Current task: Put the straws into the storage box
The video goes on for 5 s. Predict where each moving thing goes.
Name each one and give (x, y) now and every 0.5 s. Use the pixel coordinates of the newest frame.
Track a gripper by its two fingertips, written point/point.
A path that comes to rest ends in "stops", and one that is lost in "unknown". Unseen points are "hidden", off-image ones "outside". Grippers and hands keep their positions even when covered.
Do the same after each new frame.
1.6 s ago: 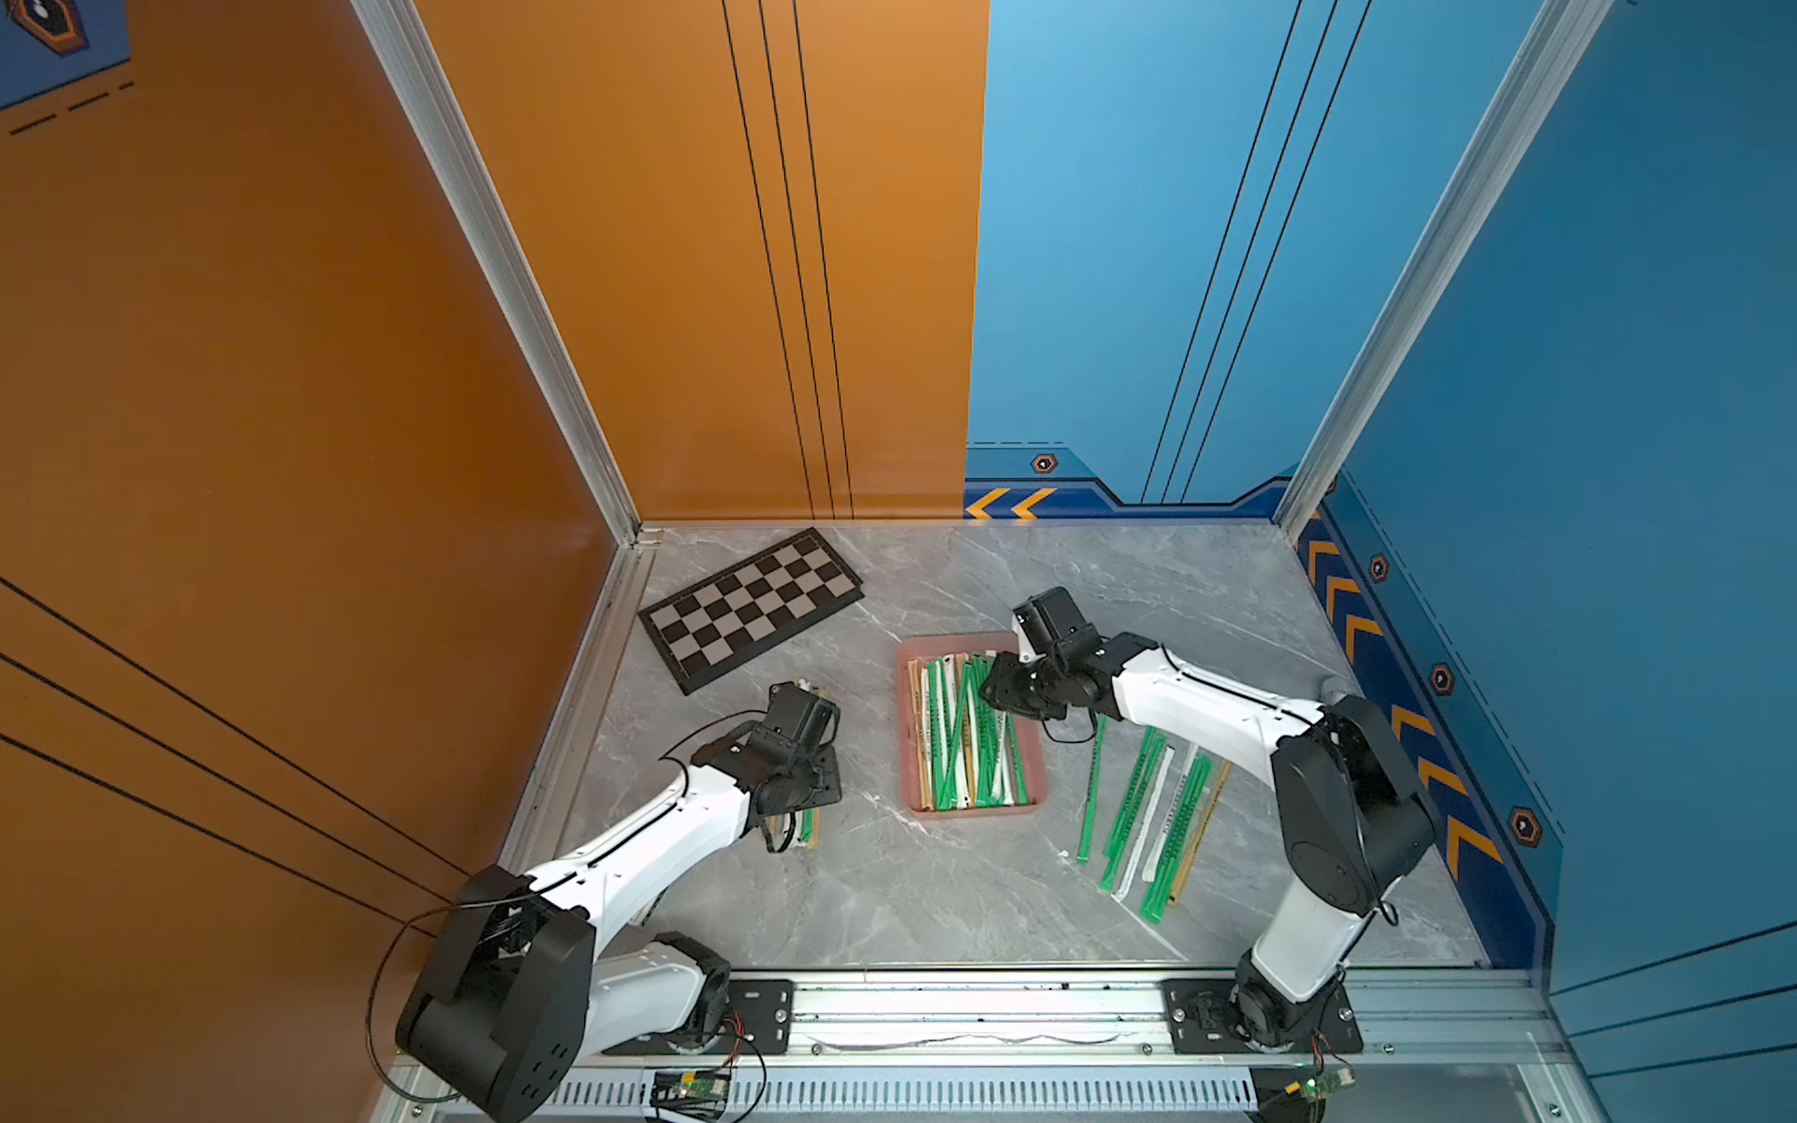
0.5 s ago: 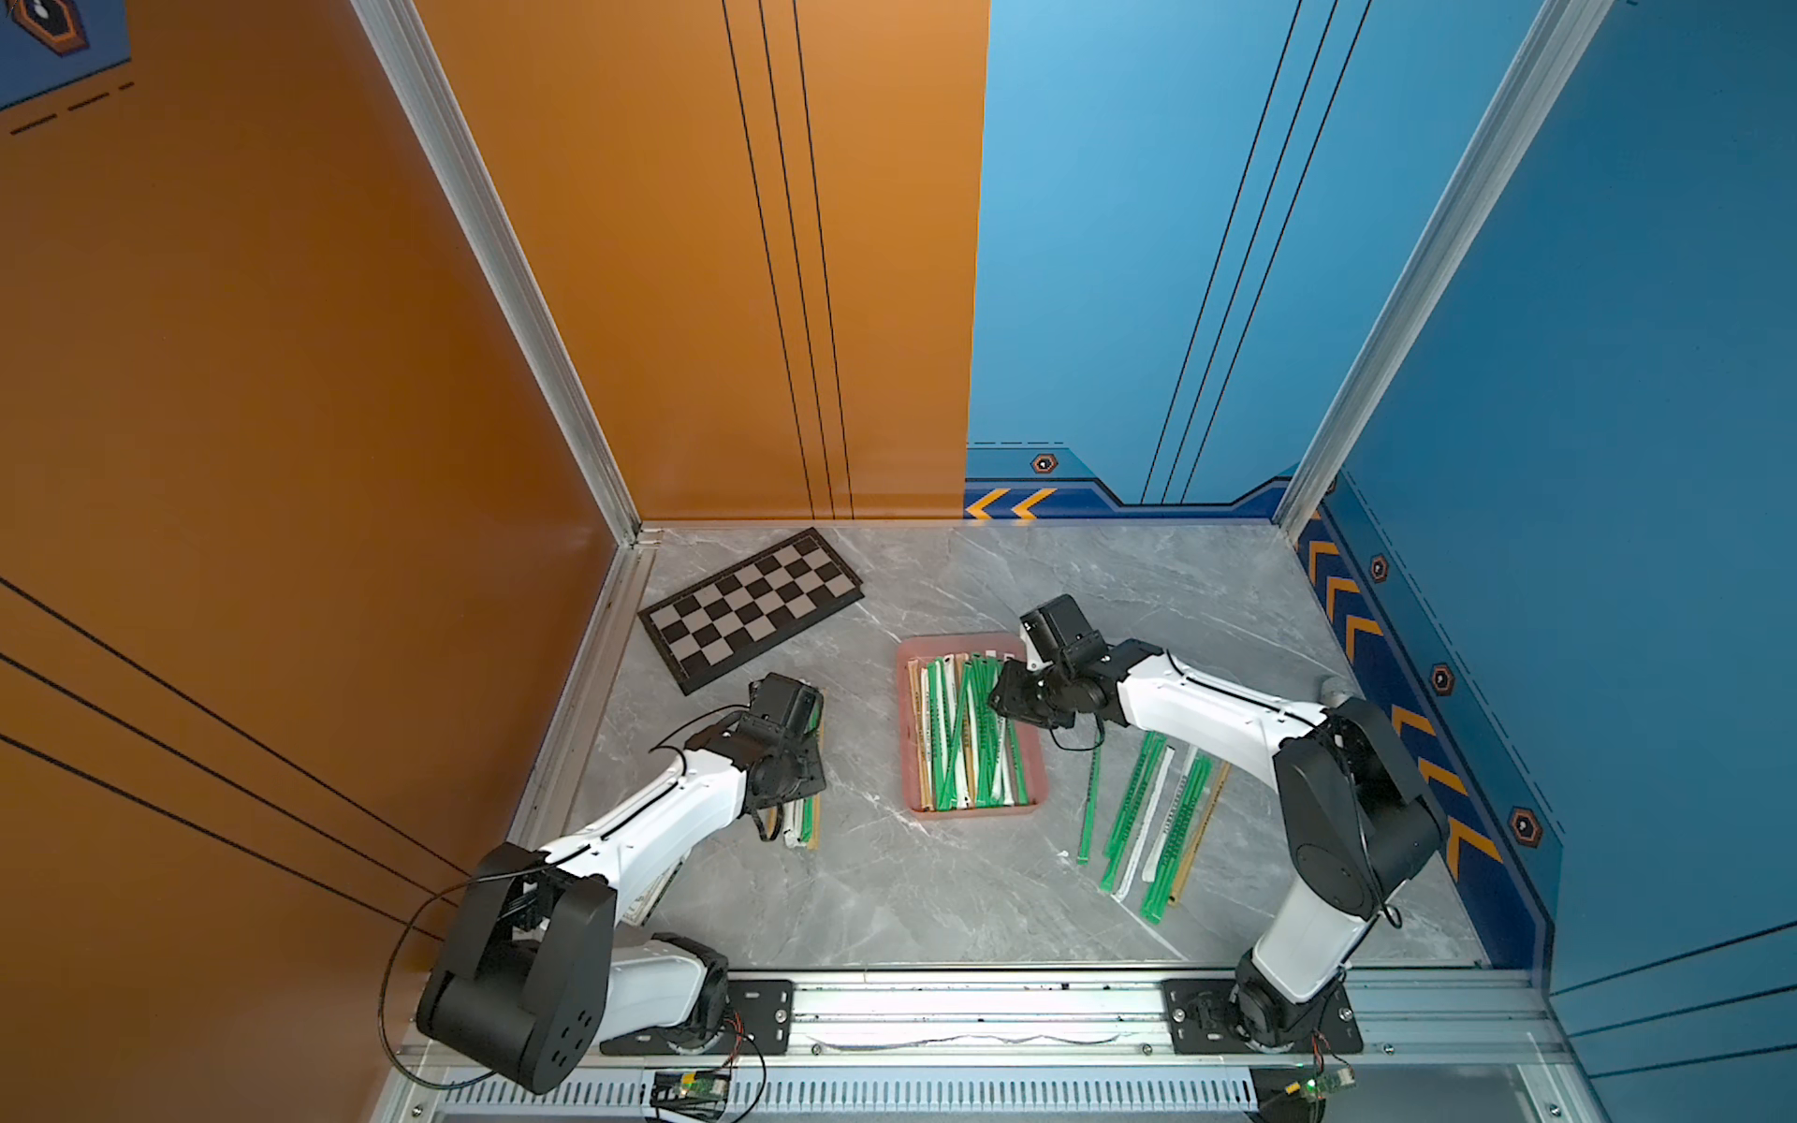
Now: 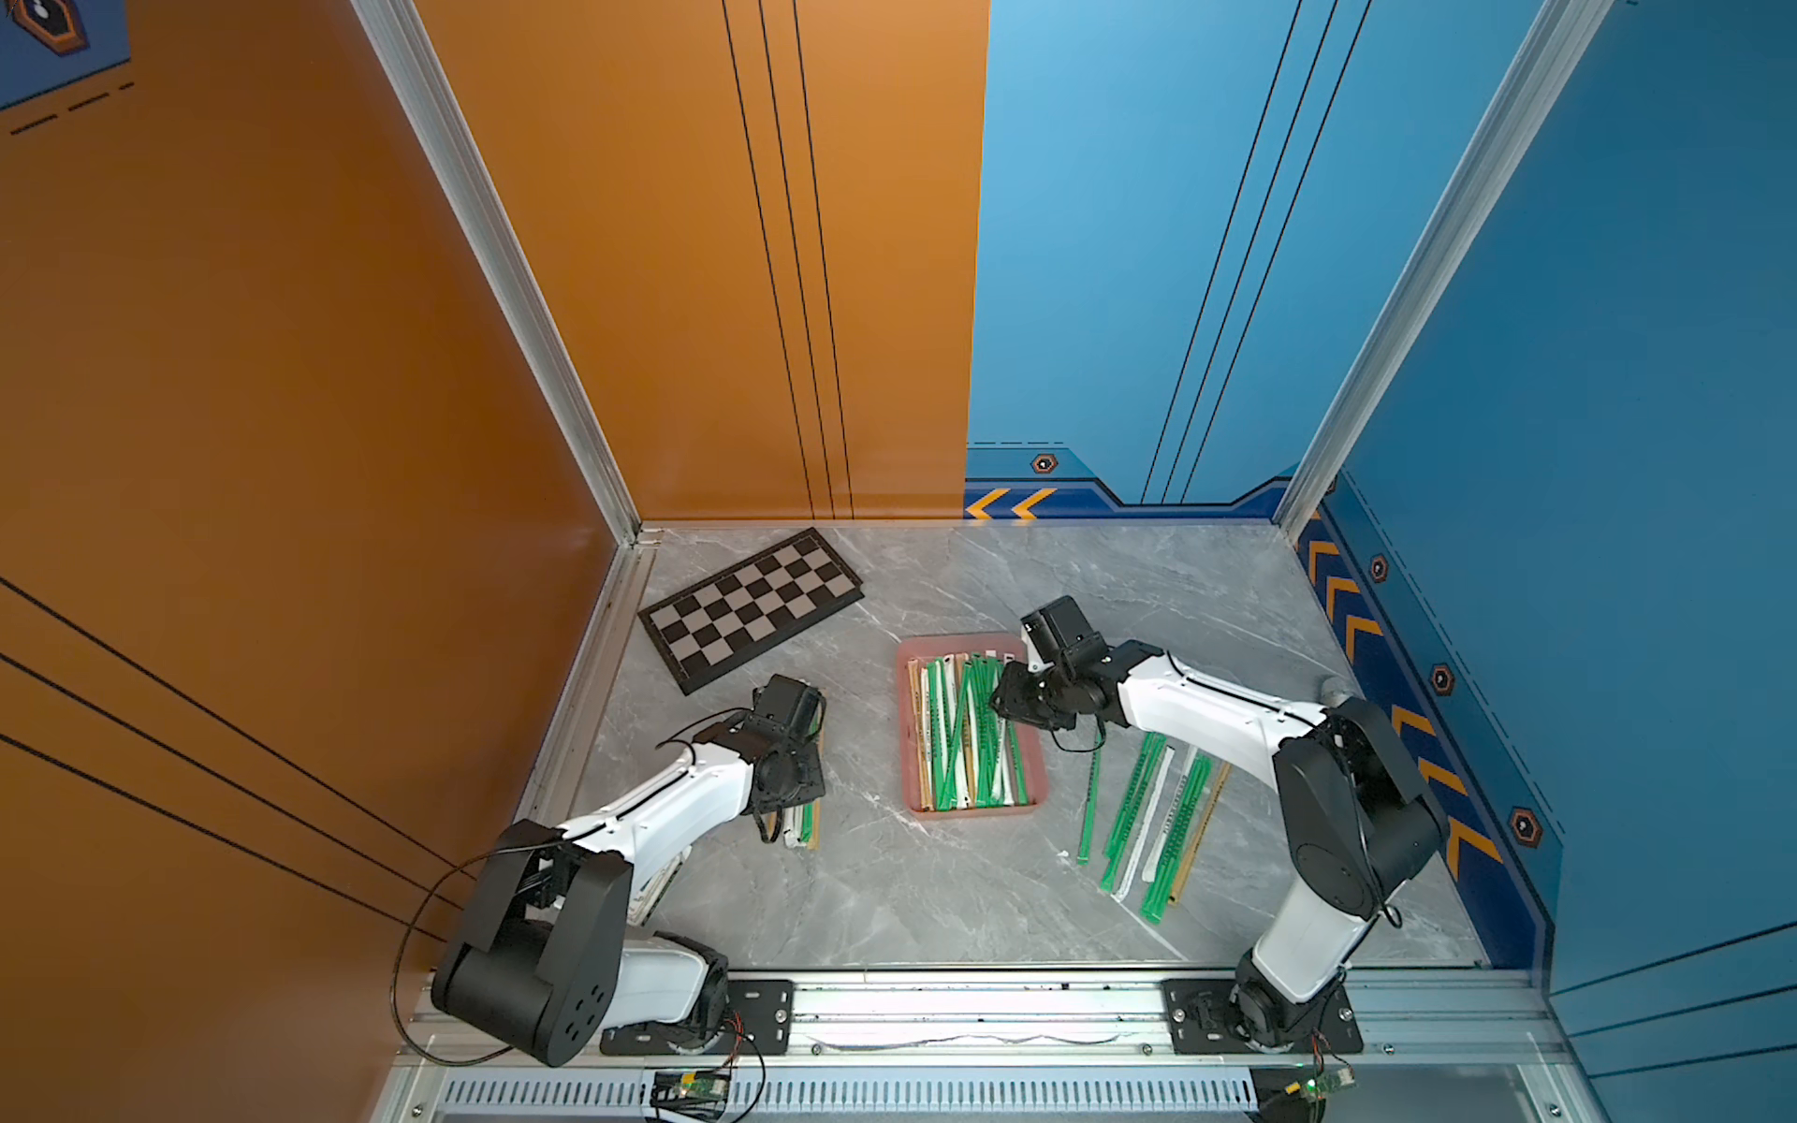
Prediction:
thin white wrapped straw: (795, 766) (795, 766) (799, 756) (834, 723) (913, 702) (922, 711) (931, 721) stops
green wrapped straw: (1092, 789) (1092, 789) (1092, 789) (1092, 789) (1092, 789) (1095, 788) (1098, 787) (1101, 786) (1064, 767) (1028, 749) (991, 730)
robot's left gripper: (784, 789)/(802, 784) (788, 794)/(798, 791) (790, 786)/(796, 785) (833, 752)/(839, 751) (907, 742)/(914, 742) (941, 750)/(961, 749) (903, 732)/(970, 729) (836, 736)/(906, 727) (776, 758)/(845, 739) (775, 774)/(840, 755) (795, 777)/(829, 769)
robot's right gripper: (991, 703)/(1013, 709) (994, 702)/(1016, 708) (1001, 700)/(1023, 707) (1044, 697)/(1066, 706) (1074, 703)/(1097, 713) (1103, 735)/(1127, 744) (1085, 763)/(1108, 769) (1098, 765)/(1103, 766) (1058, 690)/(1063, 691) (1000, 690)/(1008, 691) (995, 682)/(1019, 685)

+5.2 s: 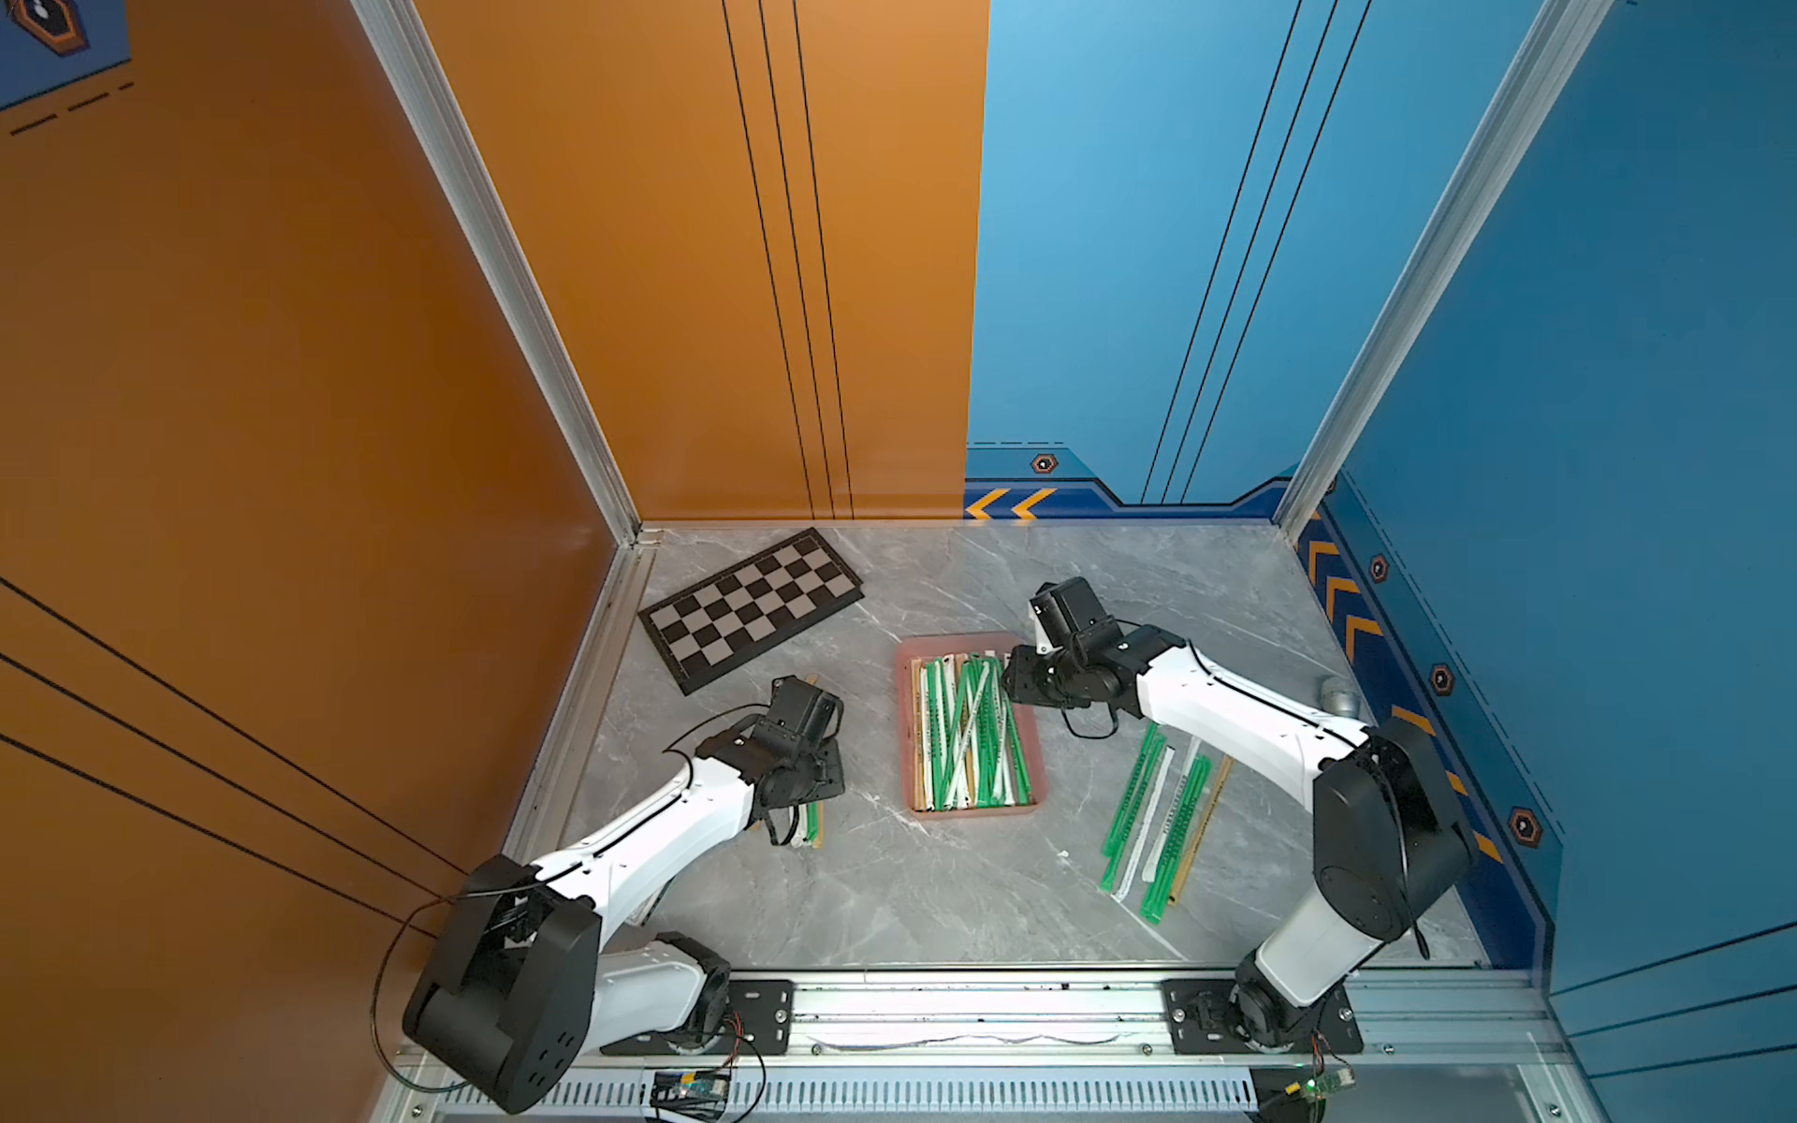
tan paper straw: (795, 755) (795, 755) (789, 750) (785, 748) (783, 747) (783, 747) (779, 747) (795, 713) (923, 711) (947, 726) (938, 732)
robot's left gripper: (806, 777)/(831, 772) (806, 781)/(822, 777) (770, 769)/(792, 763) (752, 780)/(781, 773) (759, 791)/(783, 785) (763, 796)/(779, 791) (771, 794)/(775, 793) (798, 755)/(801, 755) (932, 736)/(935, 736) (947, 748)/(965, 746) (934, 745)/(976, 743)
robot's right gripper: (1002, 681)/(1027, 684) (1006, 688)/(1030, 691) (1009, 692)/(1034, 695) (1013, 689)/(1038, 693) (1016, 691)/(1040, 695) (1023, 691)/(1047, 695) (1049, 689)/(1074, 695) (1088, 697)/(1113, 705) (1127, 731)/(1153, 741) (1136, 747)/(1162, 758) (1123, 760)/(1146, 768)

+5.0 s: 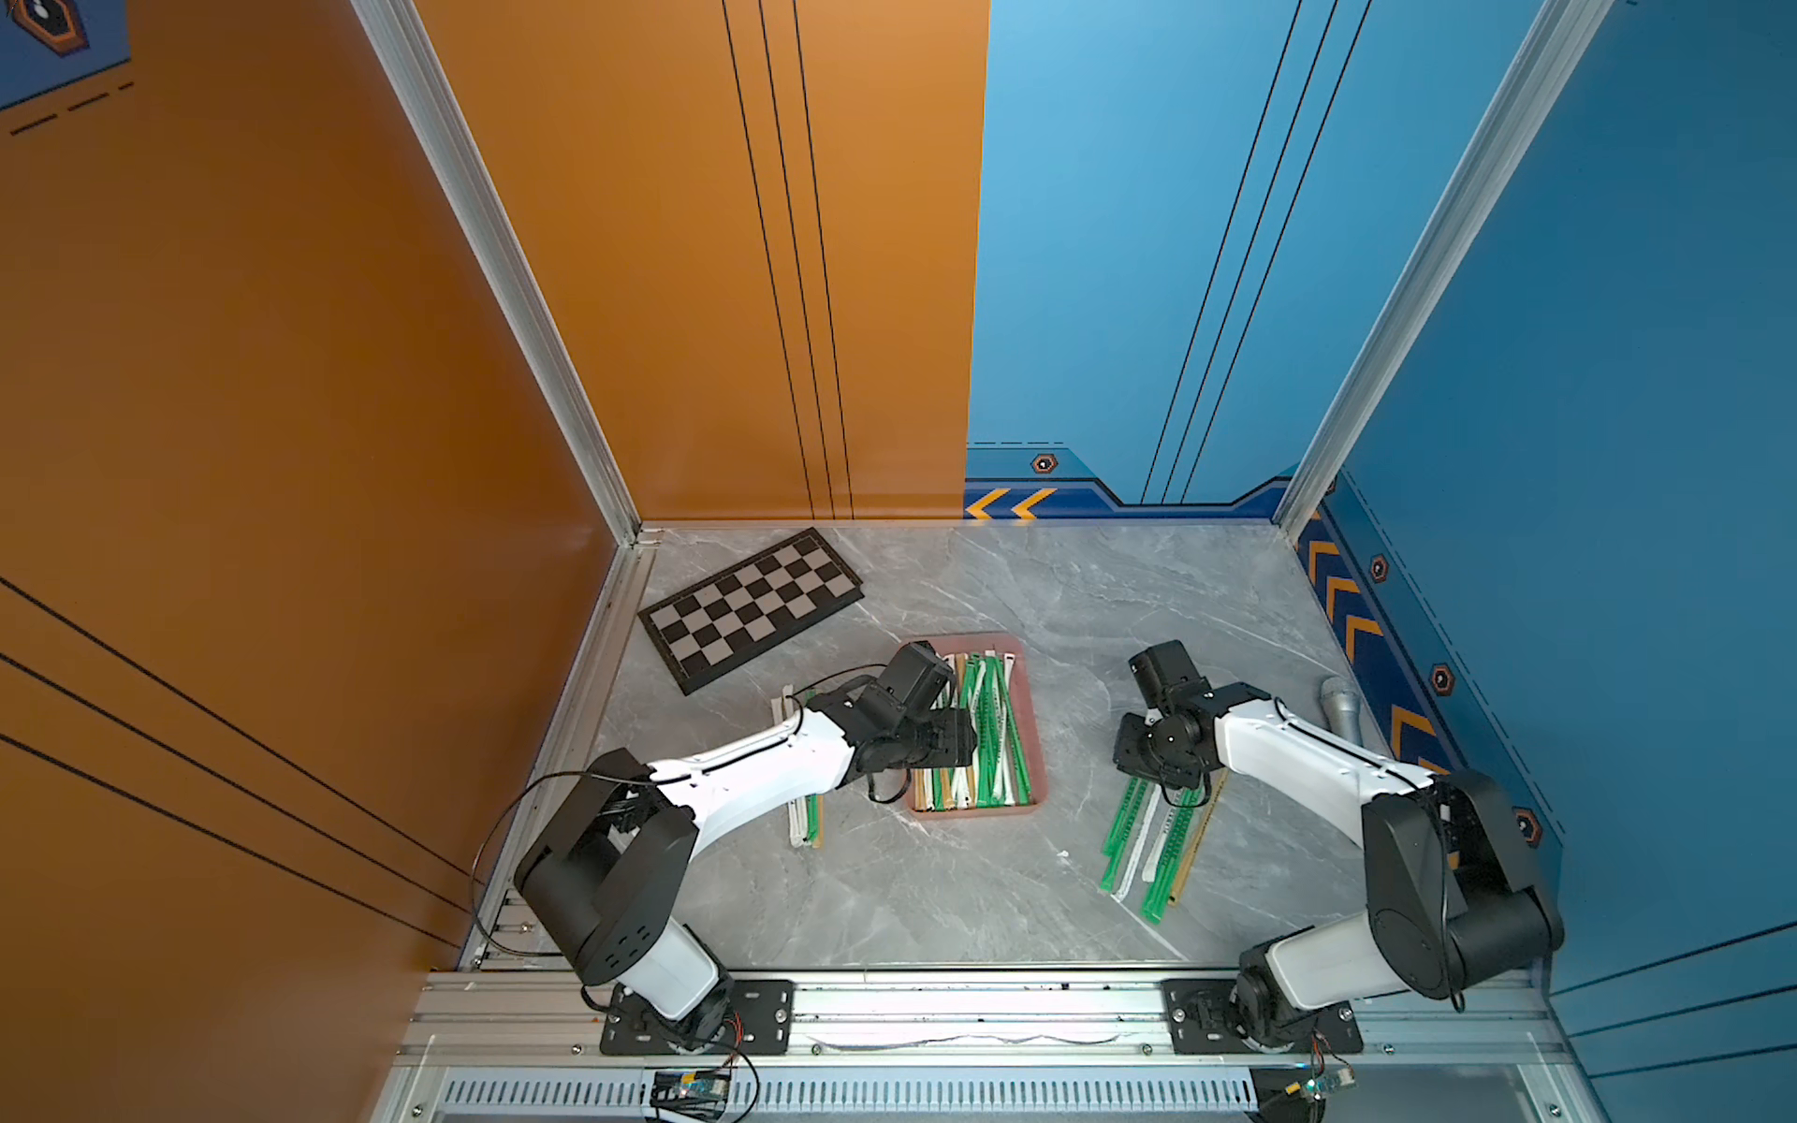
green wrapped straw: (1132, 789) (1131, 789) (1122, 780) (1103, 741) (1056, 735) (1008, 730) (983, 728) stops
robot's left gripper: (932, 745)/(977, 742) (908, 730)/(975, 728) (861, 726)/(928, 718) (789, 745)/(856, 726) (765, 775)/(832, 753) (784, 777)/(820, 769) (793, 780)/(813, 776) (800, 785)/(816, 781) stops
robot's right gripper: (1122, 761)/(1145, 769) (1121, 770)/(1142, 777) (1121, 771)/(1129, 774) (1105, 726)/(1106, 726) (1016, 680)/(1018, 681) (993, 693)/(1013, 695) (993, 685)/(1018, 687) (995, 691)/(1020, 693) (998, 695)/(1023, 697) (1011, 698)/(1036, 700) (1018, 698)/(1043, 701)

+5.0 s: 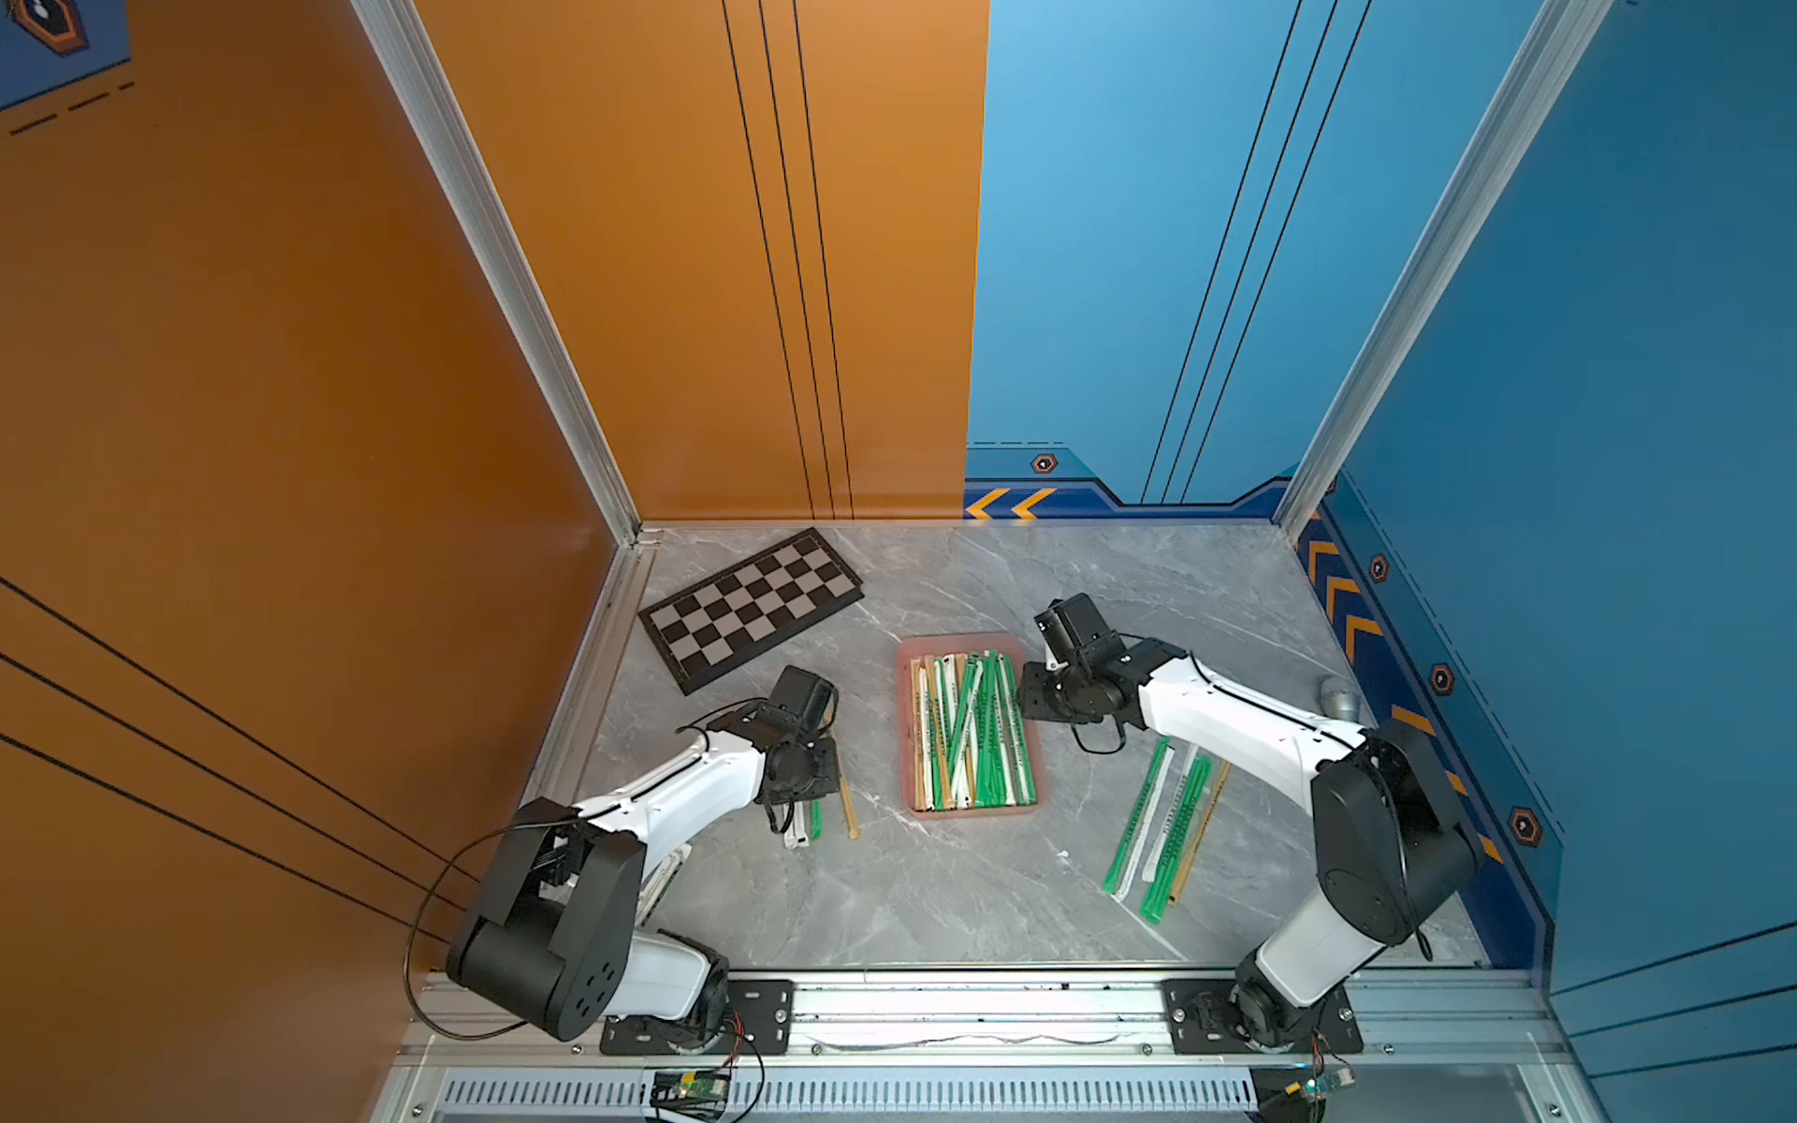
green wrapped straw: (817, 764) (820, 764) (823, 764) (848, 722) (926, 695) (959, 710) (952, 727) stops
white wrapped straw: (1146, 825) (1146, 825) (1146, 825) (1146, 825) (1146, 825) (1146, 825) (1146, 825) (1146, 825) (1146, 806) (1073, 738) (991, 724)
robot's left gripper: (809, 781)/(819, 780) (813, 785)/(829, 784) (818, 782)/(819, 782) (845, 748)/(846, 748) (926, 721)/(928, 721) (946, 733)/(956, 733) (932, 731)/(974, 732) (903, 724)/(971, 725) (878, 725)/(947, 724) (842, 737)/(910, 731) (805, 763)/(866, 753)
robot's right gripper: (1018, 698)/(1043, 700) (1024, 695)/(1050, 698) (1037, 698)/(1063, 702) (1092, 708)/(1117, 715) (1140, 752)/(1166, 762) (1153, 771)/(1175, 780) (1153, 786)/(1174, 794) (1154, 795)/(1166, 799) (1151, 764)/(1156, 766) (1059, 678)/(1064, 679) (981, 671)/(992, 672)

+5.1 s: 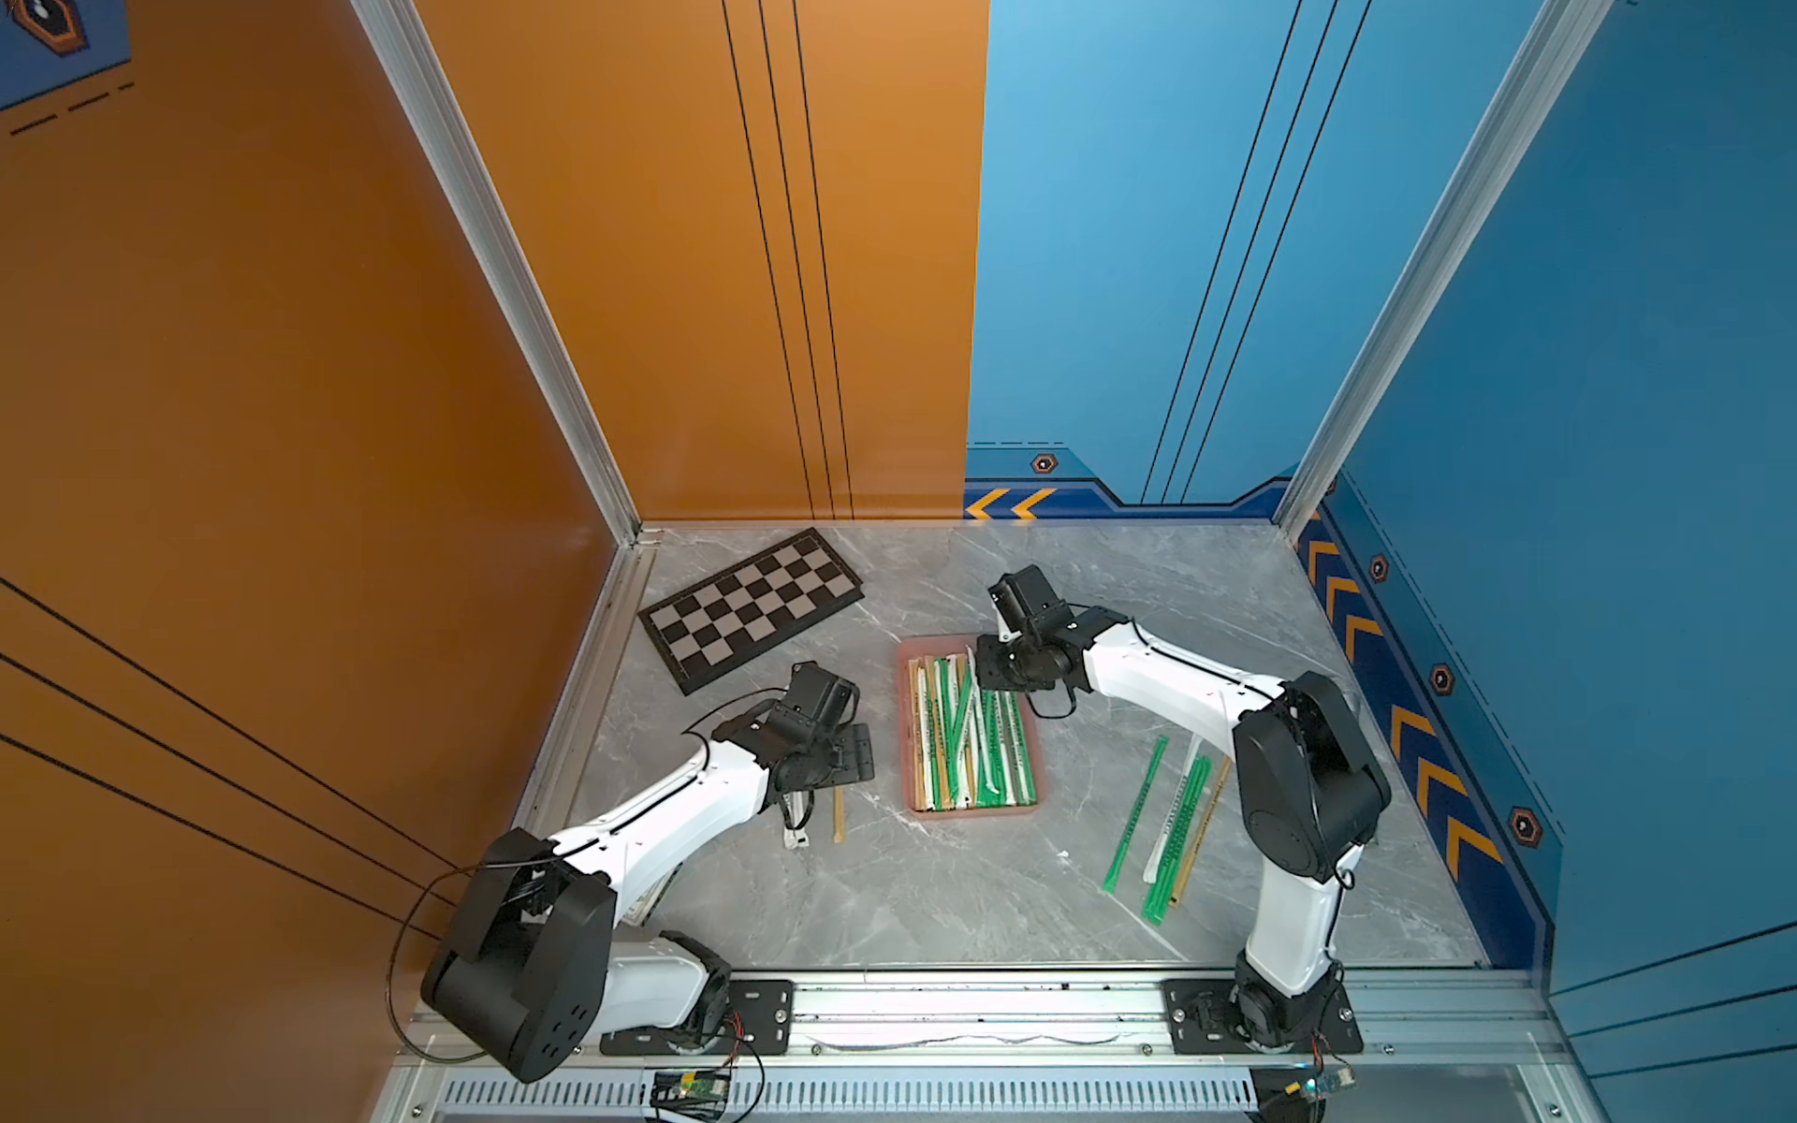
tan paper straw: (837, 769) (837, 769) (837, 769) (839, 767) (887, 717) (911, 710) (915, 729) stops
white wrapped straw: (1171, 809) (1171, 809) (1171, 809) (1171, 809) (1171, 809) (1171, 809) (1171, 809) (1168, 802) (1153, 772) (1137, 742) (1042, 704)
robot's left gripper: (808, 765)/(865, 755) (820, 779)/(860, 775) (828, 781)/(853, 781) (839, 778)/(843, 778) (883, 731)/(888, 731) (923, 718)/(928, 718) (917, 721)/(947, 720) (896, 723)/(959, 721) (882, 722)/(950, 720) (844, 719)/(913, 712) (781, 756)/(848, 737)
robot's right gripper: (977, 670)/(993, 671) (1000, 668)/(1028, 669) (1092, 699)/(1121, 705) (1166, 734)/(1197, 746) (1179, 777)/(1195, 784) (1173, 798)/(1186, 804) (1168, 802)/(1181, 807) (1166, 807)/(1177, 811) (1164, 806)/(1167, 807) (1148, 762)/(1149, 763) (1030, 696)/(1032, 696)

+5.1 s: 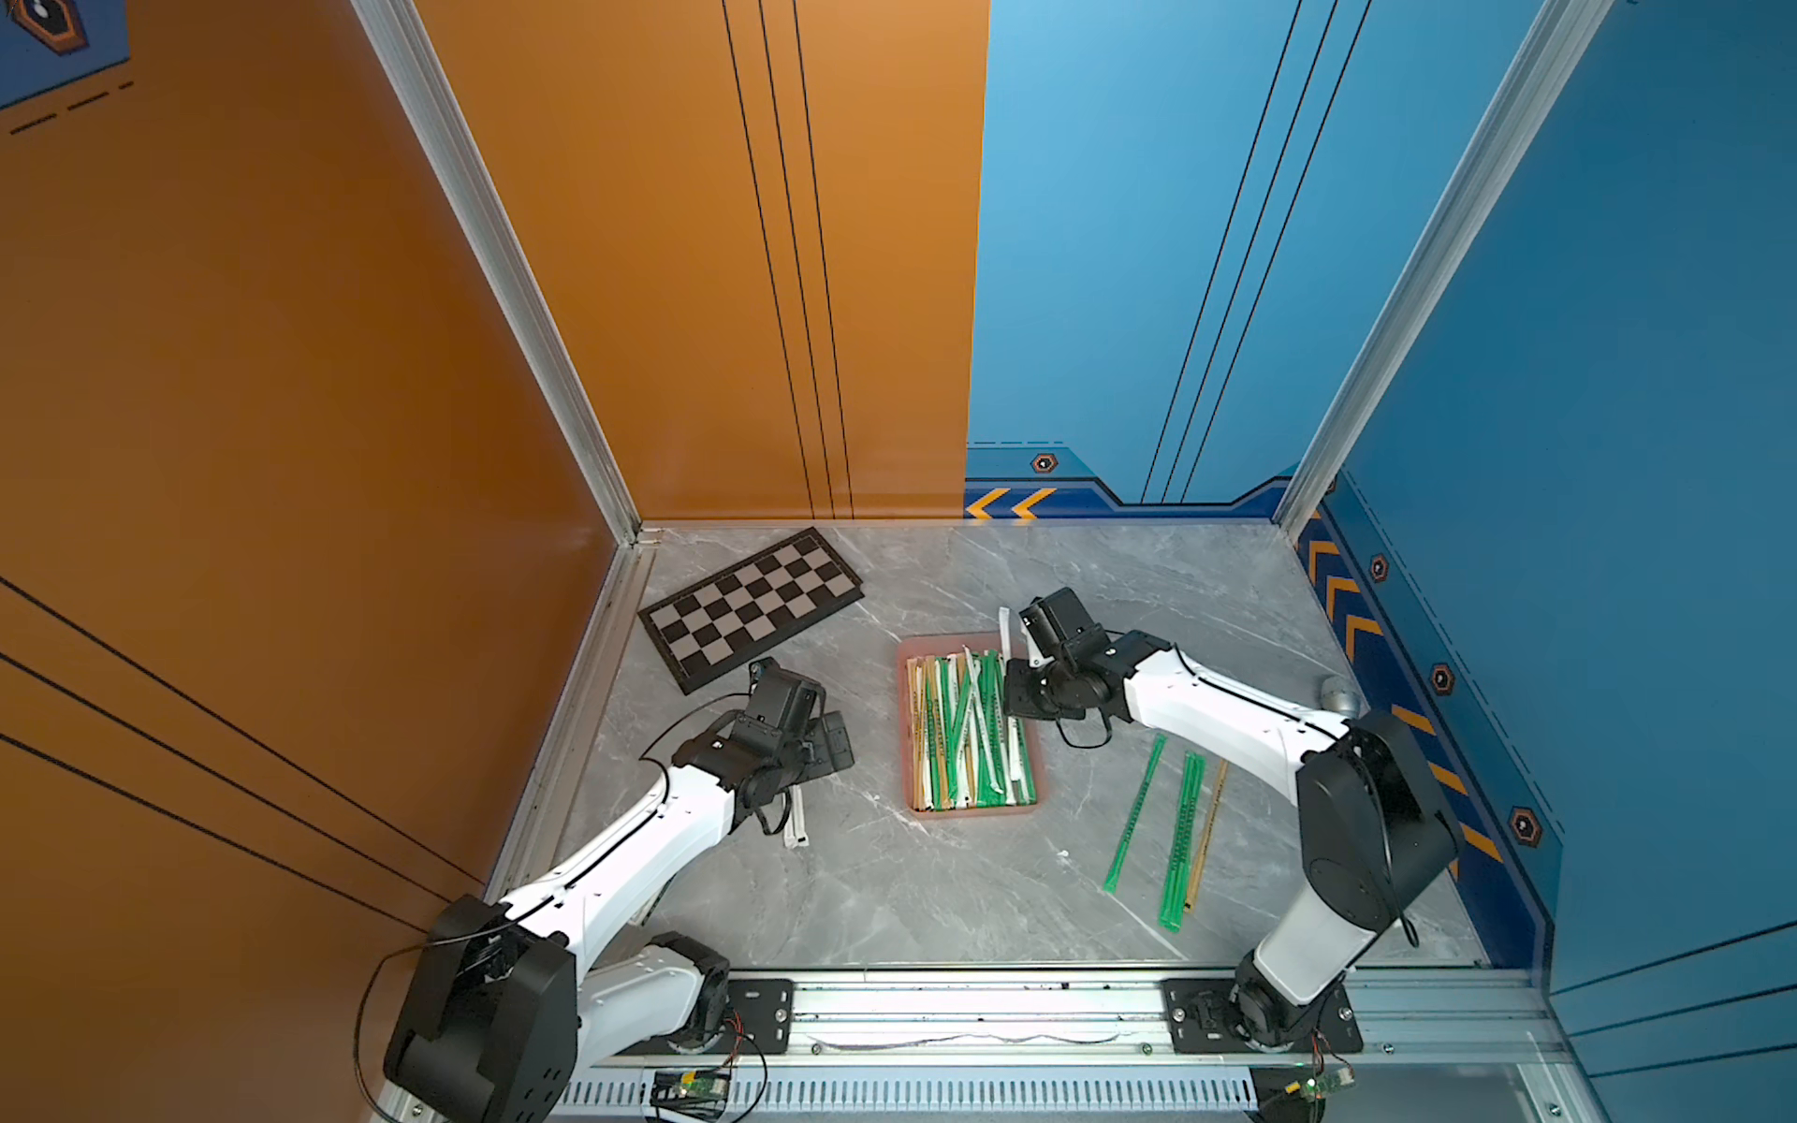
white wrapped straw: (797, 769) (797, 769) (797, 769) (797, 769) (800, 768) (830, 747) (876, 717) (907, 721) (939, 726) stops
robot's left gripper: (773, 760)/(840, 739) (773, 776)/(826, 758) (789, 781)/(816, 772) (792, 787)/(816, 780) (800, 789)/(812, 786) (822, 774)/(825, 773) (898, 733)/(902, 732) (947, 725)/(958, 724) (932, 722)/(974, 717) (902, 716)/(966, 709) (869, 720)/(933, 710)
robot's right gripper: (1010, 699)/(1013, 699) (992, 699)/(1010, 700) (992, 699)/(1011, 700) (994, 705)/(1014, 706) (1015, 703)/(1035, 705) (1083, 712)/(1103, 717) (1133, 738)/(1154, 746) (1143, 769)/(1163, 777) (1133, 783)/(1154, 791) (1133, 784)/(1142, 787) (1122, 753)/(1124, 754)

